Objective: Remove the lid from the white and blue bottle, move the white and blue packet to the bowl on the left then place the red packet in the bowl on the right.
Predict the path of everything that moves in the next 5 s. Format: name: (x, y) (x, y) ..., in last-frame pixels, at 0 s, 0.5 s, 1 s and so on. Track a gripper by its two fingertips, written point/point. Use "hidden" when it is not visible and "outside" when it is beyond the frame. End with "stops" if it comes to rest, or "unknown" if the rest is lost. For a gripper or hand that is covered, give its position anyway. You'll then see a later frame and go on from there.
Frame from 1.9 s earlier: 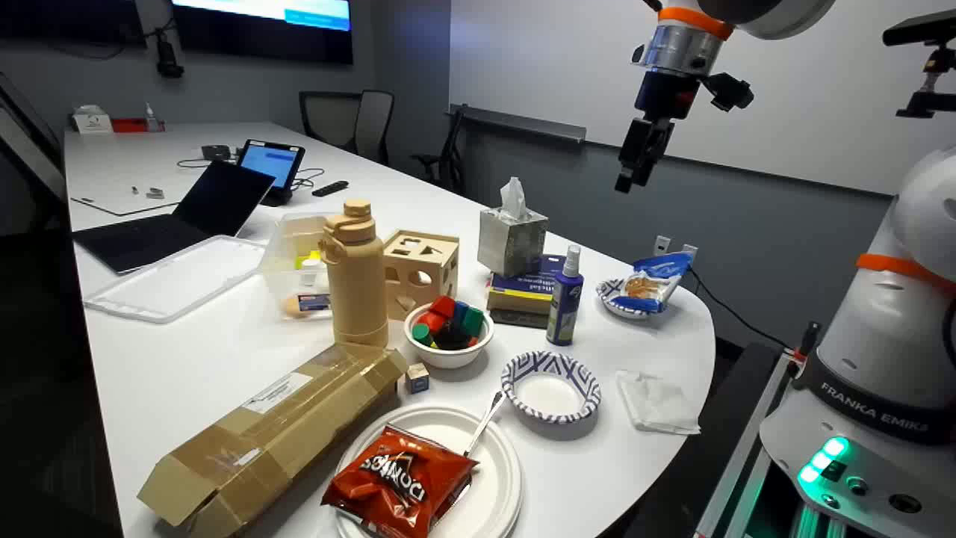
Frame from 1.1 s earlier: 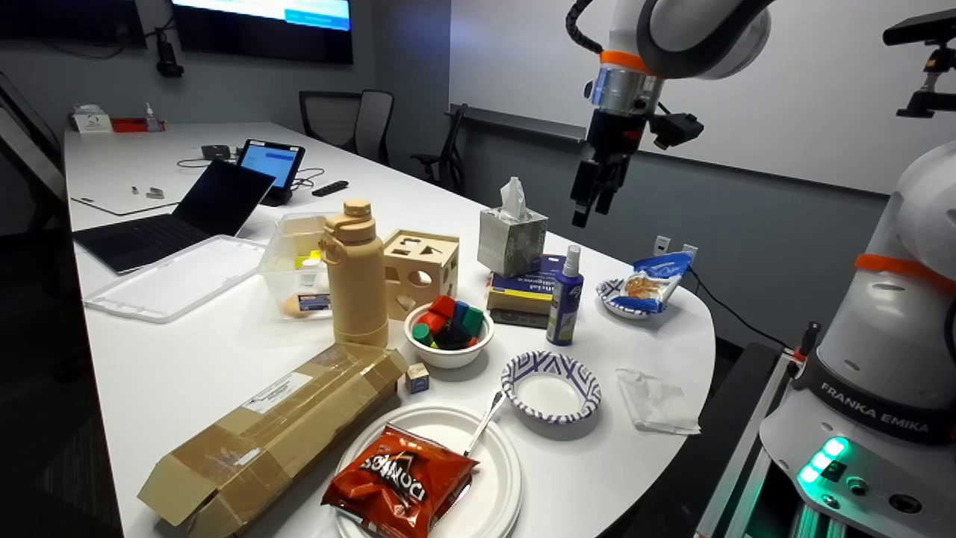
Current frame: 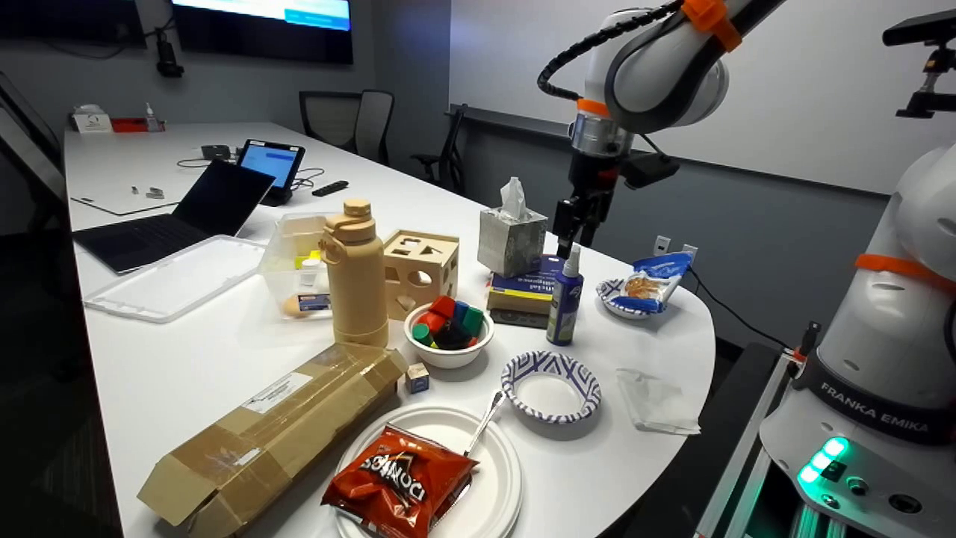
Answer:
clear bottle cap: (574, 254) (571, 254) (568, 250) (571, 235) (580, 212) (598, 252) (593, 287) (589, 307) (587, 314) stops
gripper: (584, 246)/(563, 258) (575, 253)/(568, 257) (574, 252)/(567, 256) (566, 233)/(558, 237) (582, 206)/(574, 209) (604, 250)/(596, 251) (599, 286)/(591, 287) (598, 308)/(589, 309) (607, 293)/(580, 297) (611, 273)/(579, 278) (642, 238)/(608, 243)

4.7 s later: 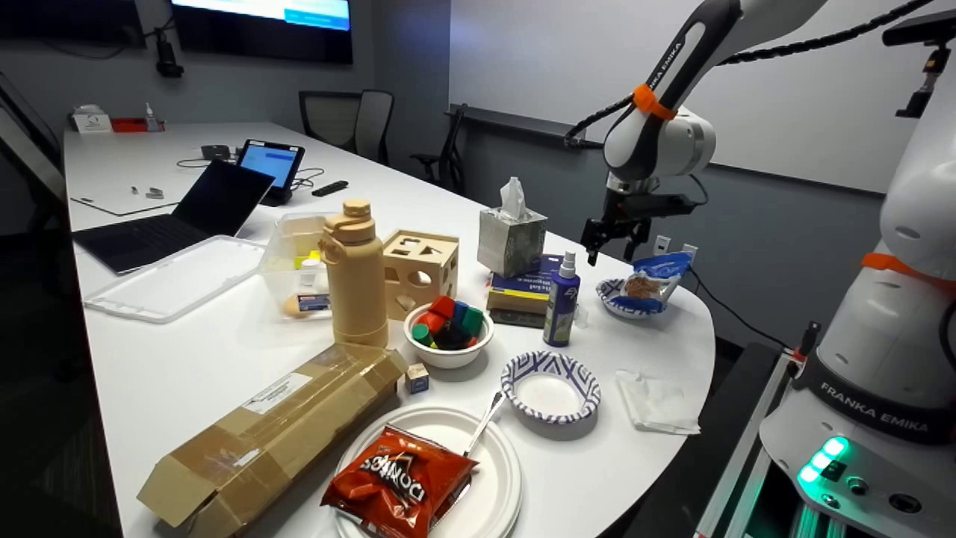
white and blue snack packet: (653, 282) (653, 282) (653, 282) (652, 282) (650, 283) (647, 284) (645, 273) (639, 245) (626, 242) (612, 259) (597, 277)
gripper: (625, 259)/(593, 264) (656, 227)/(620, 231) (691, 239)/(651, 242) (699, 259)/(657, 257) (688, 273)/(661, 271) (672, 280)/(671, 280) (663, 264)/(662, 264) (655, 225)/(654, 225) (629, 217)/(628, 217) (636, 228)/(636, 228) (626, 236)/(626, 236)

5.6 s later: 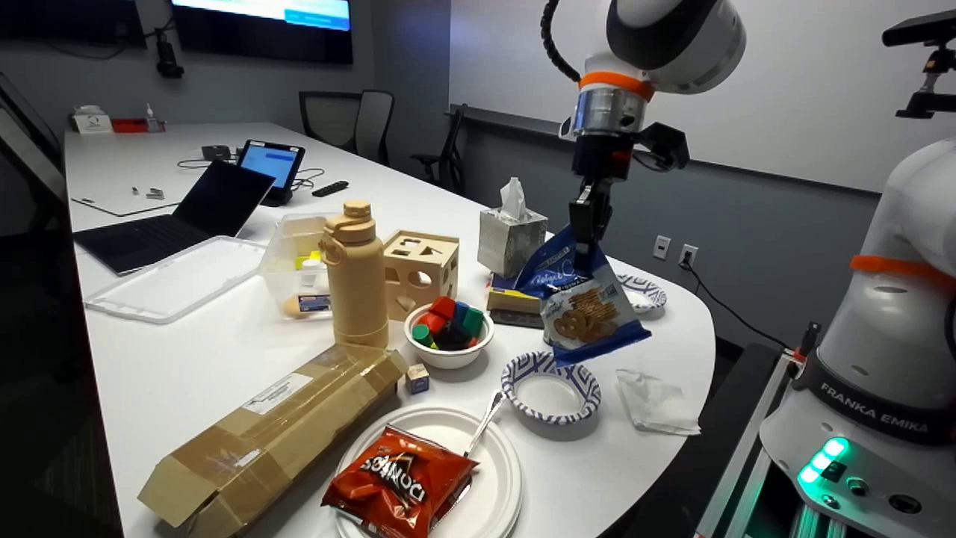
white and blue snack packet: (580, 299) (567, 317) (554, 335) (553, 339) stops
gripper: (582, 270)/(582, 270) (568, 305)/(568, 305) (551, 307)/(549, 309) (546, 299)/(536, 309) (516, 297)/(510, 326) (471, 315)/(470, 353) (453, 340)/(457, 379) (439, 367)/(443, 415) (419, 394)/(417, 456) (407, 412)/(400, 471) (403, 442)/(395, 502)

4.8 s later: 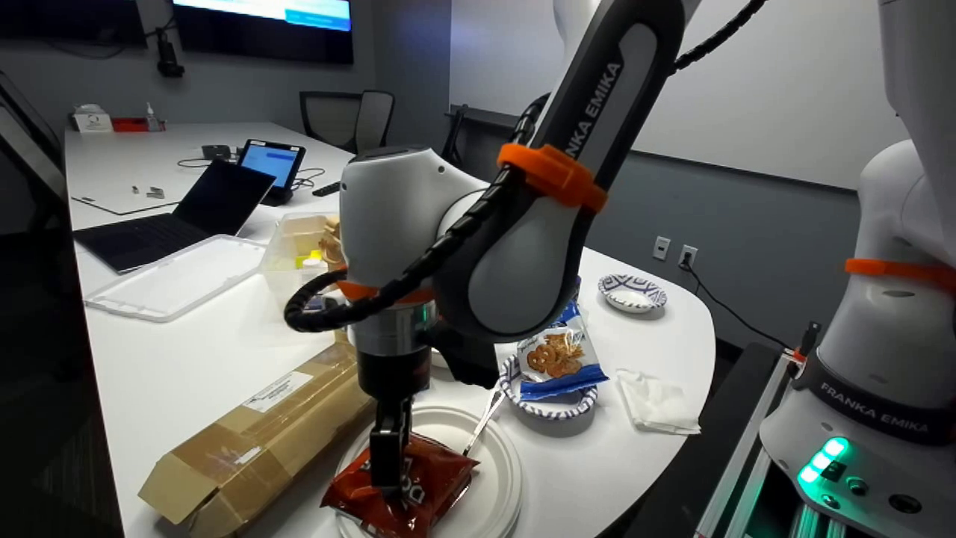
red Doritos packet: (399, 483) (396, 490) (378, 484) (403, 394) (463, 262) (527, 207) (570, 203) (589, 214) (586, 220) (598, 236) (616, 253)
gripper: (402, 431)/(393, 492) (399, 455)/(393, 498) (378, 462)/(374, 478) (402, 380)/(401, 383) (462, 241)/(461, 243) (523, 199)/(522, 200) (576, 191)/(575, 192) (585, 204)/(585, 205) (584, 211)/(583, 211) (596, 227)/(595, 228) (618, 243)/(617, 244)

